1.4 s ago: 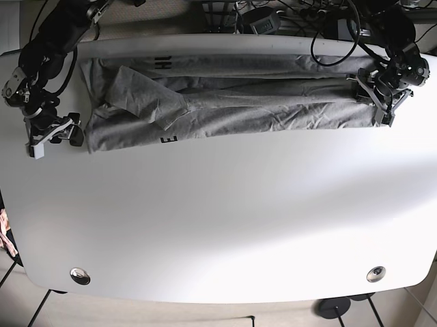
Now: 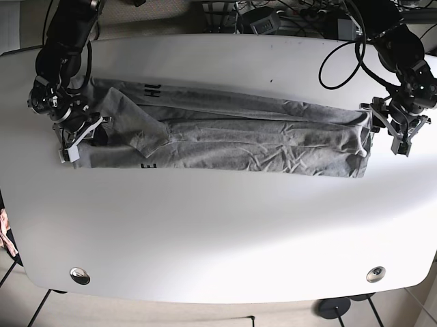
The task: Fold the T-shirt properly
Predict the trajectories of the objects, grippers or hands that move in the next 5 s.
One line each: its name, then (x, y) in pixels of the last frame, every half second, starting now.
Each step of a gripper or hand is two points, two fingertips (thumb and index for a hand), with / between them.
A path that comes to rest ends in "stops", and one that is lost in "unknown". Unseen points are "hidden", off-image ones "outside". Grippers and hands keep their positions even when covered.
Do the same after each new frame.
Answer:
grey T-shirt with black lettering: (218, 132) (218, 132) (217, 132) (200, 130) (181, 129) (176, 128) (176, 127) (176, 127) (176, 127) (176, 127) (172, 127)
robot's left gripper: (388, 132)/(373, 128) (391, 147)/(367, 149) (360, 148)/(346, 151) (341, 157)/(339, 156) (233, 158)/(230, 156) (216, 152)/(202, 141) (232, 179)/(215, 167) (210, 112)/(204, 102) (270, 152)/(261, 145) (276, 133)/(275, 132) (276, 133)/(275, 133)
robot's right gripper: (103, 145)/(100, 145) (110, 141)/(106, 141) (110, 141)/(107, 141) (110, 139)/(107, 139) (110, 139)/(107, 139) (110, 139)/(107, 139) (111, 139)/(107, 139) (110, 143)/(107, 143) (74, 147)/(57, 141) (94, 130)/(77, 121) (109, 127)/(107, 127)

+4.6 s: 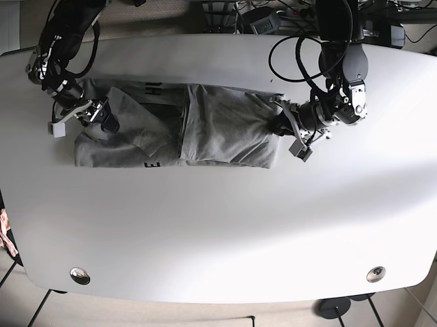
grey T-shirt with black lettering: (176, 127) (171, 127) (183, 129) (198, 131) (198, 128) (201, 124) (207, 123) (207, 123) (208, 137) (214, 144) (228, 141)
robot's left gripper: (276, 133)/(275, 132) (268, 131)/(267, 131) (242, 129)/(240, 128) (242, 129)/(240, 128) (242, 129)/(241, 128) (293, 149)/(291, 149) (305, 159)/(303, 158) (229, 111)/(227, 109) (243, 103)/(241, 102) (275, 170)/(274, 169) (263, 197)/(252, 190)
robot's right gripper: (111, 130)/(92, 123) (105, 133)/(102, 133) (159, 141)/(155, 142) (211, 135)/(207, 138) (224, 125)/(197, 146) (196, 113)/(173, 125) (249, 159)/(225, 176) (160, 175)/(156, 176) (163, 167)/(160, 168) (152, 137)/(148, 139) (189, 108)/(186, 111)

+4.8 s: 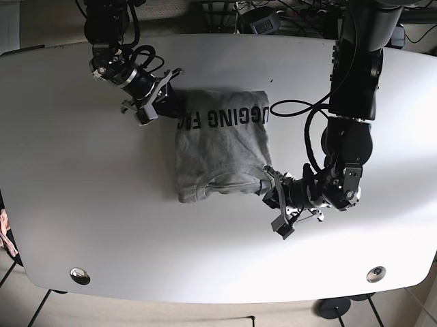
grey T-shirt with black lettering: (223, 143) (228, 141) (284, 140) (395, 128) (423, 115) stops
white T-shirt with orange print: hidden hidden hidden hidden hidden hidden hidden hidden (143, 290) (164, 218) (182, 161)
robot's left gripper: (271, 199)/(270, 198) (244, 184)/(228, 179) (277, 146)/(257, 137) (409, 121)/(392, 114) (434, 128)/(418, 120) (381, 151)/(359, 146) (323, 129)/(303, 129) (305, 36)/(285, 33) outside outside outside
robot's right gripper: (176, 117)/(173, 119) (175, 118)/(171, 120) (145, 134)/(142, 136) (146, 136)/(142, 138) (144, 130)/(140, 131) (145, 139)/(140, 141) (135, 95)/(131, 96) (123, 53)/(119, 54) outside outside (147, 13)/(145, 13)

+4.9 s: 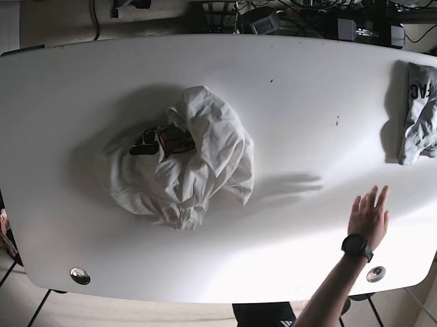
white T-shirt with orange print: (182, 161) (182, 161) (182, 161) (182, 161) (182, 161) (182, 161) (182, 161) (188, 165) (187, 192) (182, 234) (192, 242)
hand with black wristwatch: (387, 212)/(386, 186) (404, 174)/(403, 162) (417, 136)/(391, 114) outside outside outside outside outside outside outside outside
robot's left gripper: outside outside outside (331, 26)/(309, 23) (340, 97)/(305, 99) (337, 127)/(304, 129) (335, 132)/(302, 134) (331, 130)/(299, 132) (332, 131)/(299, 133) (332, 143)/(299, 145) (272, 141)/(239, 133)
robot's right gripper: (147, 9)/(144, 9) (136, 9)/(133, 9) outside (118, 7)/(114, 8) (122, 113)/(108, 117) (157, 196)/(126, 205) (130, 197)/(105, 197) (129, 209)/(127, 210) (117, 292)/(114, 294) outside outside

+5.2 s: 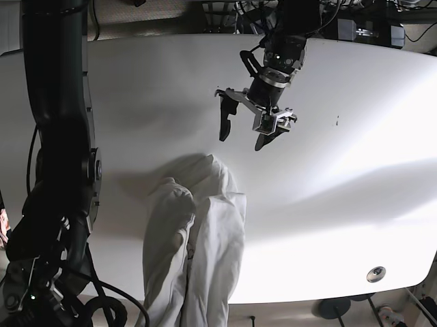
white T-shirt with orange print: (194, 244) (192, 243) (202, 243) (226, 260) (241, 242) (222, 168) (216, 142) (215, 136) stops
robot's left gripper: (258, 150)/(227, 141) (237, 177)/(209, 171) (259, 193)/(258, 193) (370, 296)/(369, 296) (372, 233)/(371, 233) (352, 145)/(351, 145) (370, 124)/(351, 117) (375, 146)/(353, 140) (370, 120)/(348, 112) (329, 104)/(312, 93) (391, 139)/(374, 133)
robot's right gripper: outside outside outside outside (97, 313)/(95, 314) (87, 141)/(84, 142) (99, 98)/(71, 101) (103, 166)/(67, 169) (127, 187)/(98, 183) (120, 185)/(118, 185) (120, 185)/(119, 185)

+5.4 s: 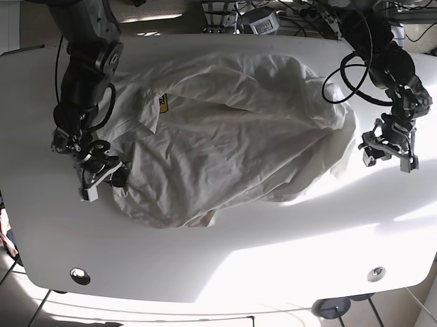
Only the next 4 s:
white T-shirt with orange print: (215, 136) (215, 136) (215, 136) (225, 140) (227, 228) (229, 261) (228, 228) (227, 196) (226, 163)
robot's left gripper: (383, 161)/(370, 166) (357, 166)/(342, 174) (338, 176)/(337, 176) (373, 219)/(371, 219) outside outside (392, 163)/(391, 162) (393, 125)/(392, 125) (393, 126)/(392, 126)
robot's right gripper: (121, 183)/(119, 183) (120, 183)/(118, 182) (118, 184)/(117, 184) (91, 190)/(89, 190) (75, 284)/(73, 285) outside (103, 145)/(101, 145) (103, 93)/(101, 94) (128, 100)/(103, 107)

